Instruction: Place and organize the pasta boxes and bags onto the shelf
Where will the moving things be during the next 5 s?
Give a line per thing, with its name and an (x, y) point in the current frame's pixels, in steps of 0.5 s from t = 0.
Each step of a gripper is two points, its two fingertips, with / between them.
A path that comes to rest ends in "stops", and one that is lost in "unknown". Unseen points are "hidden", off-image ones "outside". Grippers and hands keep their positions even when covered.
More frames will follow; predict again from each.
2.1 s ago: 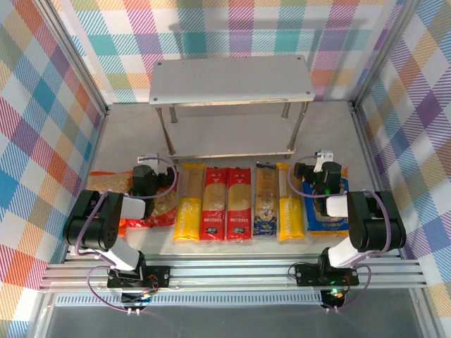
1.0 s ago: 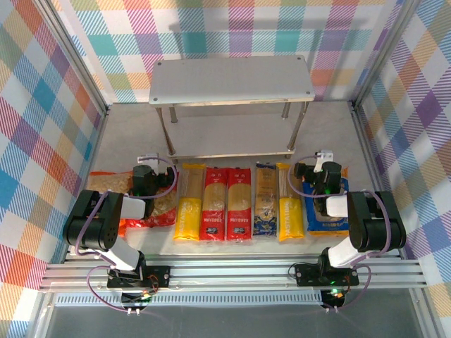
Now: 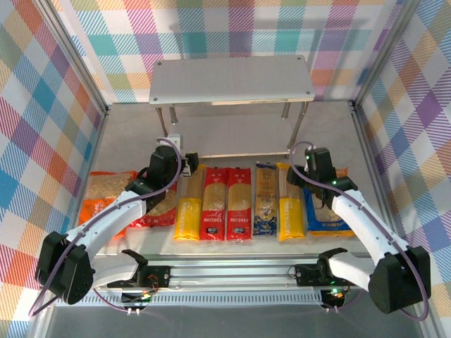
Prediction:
yellow spaghetti bag: (290, 201) (290, 201) (290, 201) (290, 201) (289, 199) (295, 197) (288, 178) (281, 157) (273, 136) (273, 131) (275, 132)
robot's left gripper: (177, 153)/(192, 154) (172, 169)/(191, 167) (173, 171)/(193, 169) (173, 171)/(193, 170) (173, 171)/(192, 169) (172, 171)/(191, 169) (173, 171)/(191, 170) (169, 170)/(188, 168) (164, 172)/(183, 169) (162, 173)/(181, 170) (161, 179)/(180, 177)
robot's right gripper: (293, 172)/(307, 175) (285, 201)/(303, 204) (281, 207)/(302, 210) (281, 209)/(299, 212) (289, 208)/(291, 208) (295, 208)/(297, 208) (282, 180)/(284, 180) (270, 147)/(272, 147) (274, 141)/(276, 140) (270, 138)/(279, 138) (269, 138)/(285, 137)

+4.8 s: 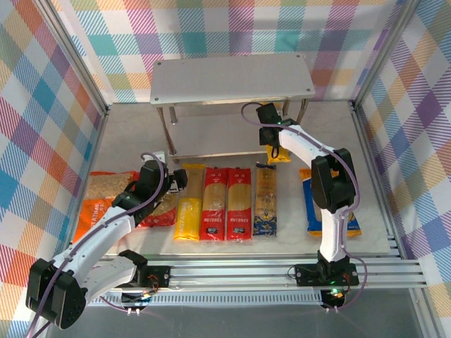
yellow spaghetti bag: (190, 201) (190, 201) (190, 201) (190, 201) (190, 200) (194, 196) (192, 196) (186, 193) (187, 168) (191, 142) (187, 136)
robot's left gripper: (161, 175)/(181, 173) (163, 185)/(181, 184) (174, 203)/(194, 202) (179, 211)/(199, 211) (180, 212)/(199, 212) (191, 208)/(198, 208) (192, 207)/(193, 207) (184, 201)/(185, 201) (184, 180)/(186, 180) (189, 150)/(191, 149) (188, 145)/(190, 145)
robot's right gripper: (268, 138)/(284, 137) (271, 142)/(288, 143) (264, 169)/(283, 169) (265, 166)/(285, 166) stops

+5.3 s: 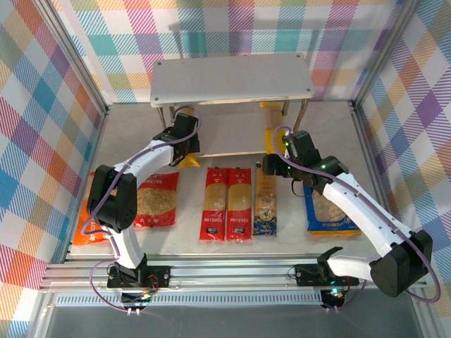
dark blue spaghetti bag: (266, 199) (266, 199) (266, 199) (266, 199) (266, 199) (266, 199) (266, 200) (266, 200) (267, 201) (264, 190) (256, 162)
robot's left gripper: (187, 142)/(189, 142) (186, 140)/(190, 140) (183, 138)/(192, 138) (187, 148)/(198, 149) (182, 188)/(192, 188) (181, 189)/(192, 190) (178, 190)/(190, 191) (177, 189)/(189, 190) (178, 190)/(190, 191) (179, 189)/(190, 190) (180, 187)/(191, 187)
robot's right gripper: (267, 164)/(288, 165) (267, 164)/(288, 165) (267, 164)/(288, 165) (266, 182)/(287, 183) (258, 207)/(279, 206) (255, 210)/(276, 210) (255, 211)/(274, 211) (263, 209)/(267, 209) (269, 214)/(273, 214) (265, 208)/(269, 208) (255, 173)/(258, 172)

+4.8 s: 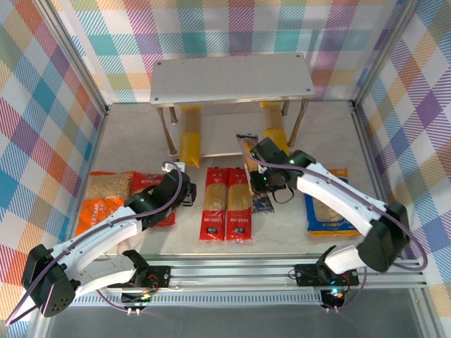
dark blue spaghetti bag: (255, 173) (257, 144) (257, 137) (256, 136) stops
robot's left gripper: (180, 187)/(191, 187) (178, 186)/(190, 187) (175, 186)/(187, 186) (174, 187)/(186, 187) (172, 188)/(185, 188) (170, 189)/(184, 189) (173, 194)/(186, 195) (194, 209)/(210, 212) (204, 216)/(223, 219) (204, 216)/(223, 219) (213, 215)/(219, 216)
robot's right gripper: (256, 186)/(260, 185) (258, 157)/(262, 157) (257, 148)/(261, 148) (257, 144)/(261, 144) (255, 142)/(263, 141) (253, 139)/(269, 138) (254, 141)/(271, 140) (265, 157)/(284, 157) (267, 162)/(285, 162) stops

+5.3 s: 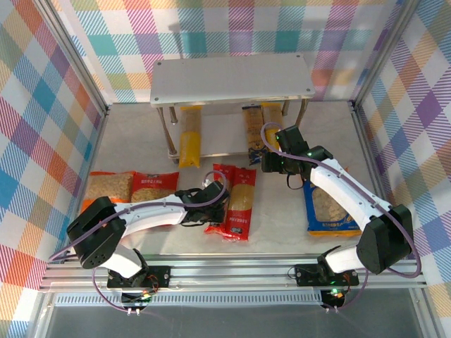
red spaghetti bag: (220, 199) (213, 198) (206, 197) (206, 181) (208, 160) (209, 140) (210, 136) stops
robot's left gripper: (216, 213)/(219, 213) (201, 214)/(204, 215) (199, 212)/(201, 213) (201, 184)/(203, 184) (209, 151)/(211, 151) (207, 150)/(209, 150) (206, 145)/(209, 145) (205, 142)/(211, 142) (201, 141)/(213, 140) (196, 151)/(209, 152) (179, 169)/(193, 170)
robot's right gripper: (267, 163)/(286, 163) (268, 162)/(287, 163) (268, 161)/(287, 162) (264, 163)/(283, 163) (264, 163)/(283, 164) (264, 161)/(283, 162) (264, 161)/(283, 162) (264, 161)/(283, 162) (262, 163)/(281, 163) (243, 197)/(262, 196) (228, 223)/(253, 222)

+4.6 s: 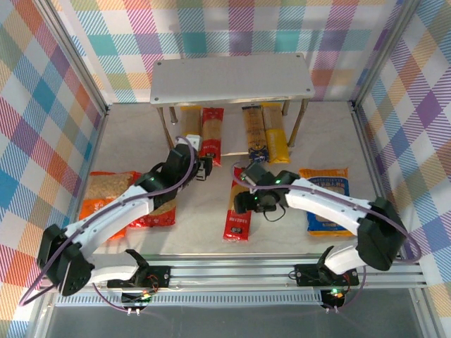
red spaghetti bag: (240, 204) (240, 204) (240, 204) (241, 205) (244, 206) (244, 206) (245, 205) (248, 204) (247, 189) (244, 170) (242, 155)
robot's left gripper: (193, 157)/(207, 158) (178, 169)/(193, 170) (177, 168)/(192, 170) (175, 168)/(190, 169) (173, 169)/(188, 170) (172, 169)/(187, 170) (175, 170)/(188, 171) (177, 172)/(190, 173) (177, 171)/(190, 172) (176, 171)/(189, 172) (173, 172)/(187, 173)
robot's right gripper: (239, 208)/(258, 206) (228, 224)/(253, 223) (225, 224)/(250, 222) (230, 226)/(254, 223) (236, 228)/(260, 224) (237, 228)/(257, 224) (243, 226)/(252, 224) (250, 228)/(255, 227) (253, 223)/(258, 222) (244, 175)/(249, 175) (240, 152)/(244, 152)

